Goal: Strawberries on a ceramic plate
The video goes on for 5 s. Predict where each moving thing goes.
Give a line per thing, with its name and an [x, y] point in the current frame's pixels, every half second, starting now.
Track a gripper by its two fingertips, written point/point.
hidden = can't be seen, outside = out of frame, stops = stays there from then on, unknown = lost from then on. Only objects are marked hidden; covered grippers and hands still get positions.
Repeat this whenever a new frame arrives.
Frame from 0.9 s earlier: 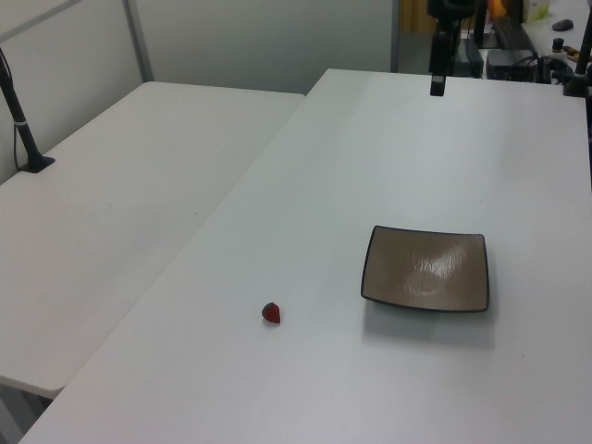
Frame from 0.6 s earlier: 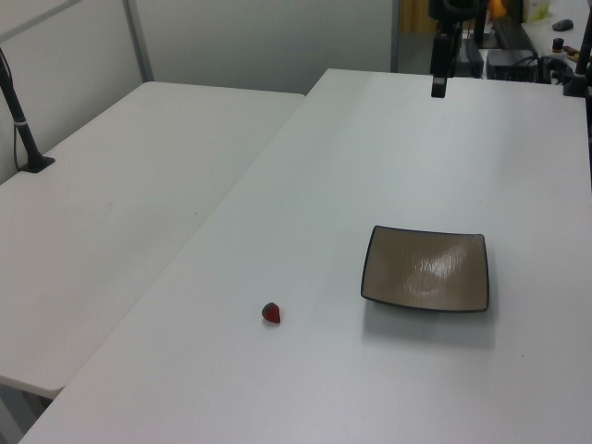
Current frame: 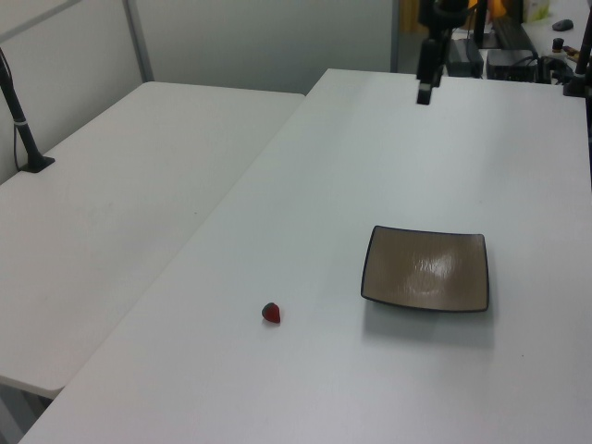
small red strawberry: [271, 313] [271, 313] [271, 313] [271, 313] [271, 313] [271, 313] [271, 313] [271, 313] [266, 300] [274, 233] [326, 174]
gripper: [435, 87]/[425, 104] [385, 132]/[374, 149] [333, 180]/[313, 198] [300, 225]/[281, 247] [287, 259]/[272, 286] [278, 284]/[264, 313] [271, 294]/[257, 324] [266, 306]/[260, 327] [258, 298]/[255, 310] [265, 231]/[260, 240] [323, 172]/[317, 181]

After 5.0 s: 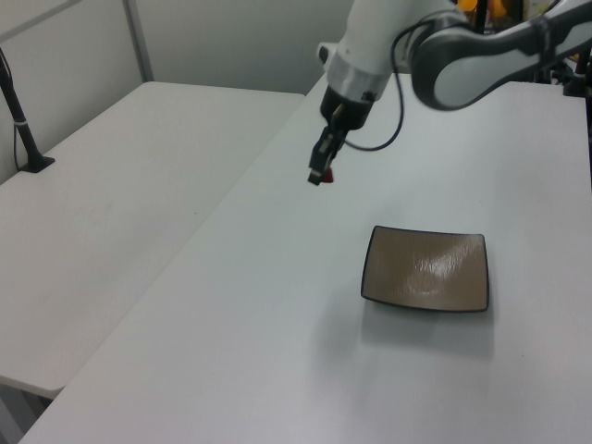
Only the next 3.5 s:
small red strawberry: [325, 174] [388, 173] [438, 196] [443, 239] [433, 265] [434, 277] stops
gripper: [322, 173]/[316, 181] [386, 159]/[383, 167] [436, 205]/[436, 214] [438, 246]/[439, 255] [421, 261]/[420, 271] [418, 247]/[415, 274] [411, 183]/[403, 207] [447, 93]/[433, 111]

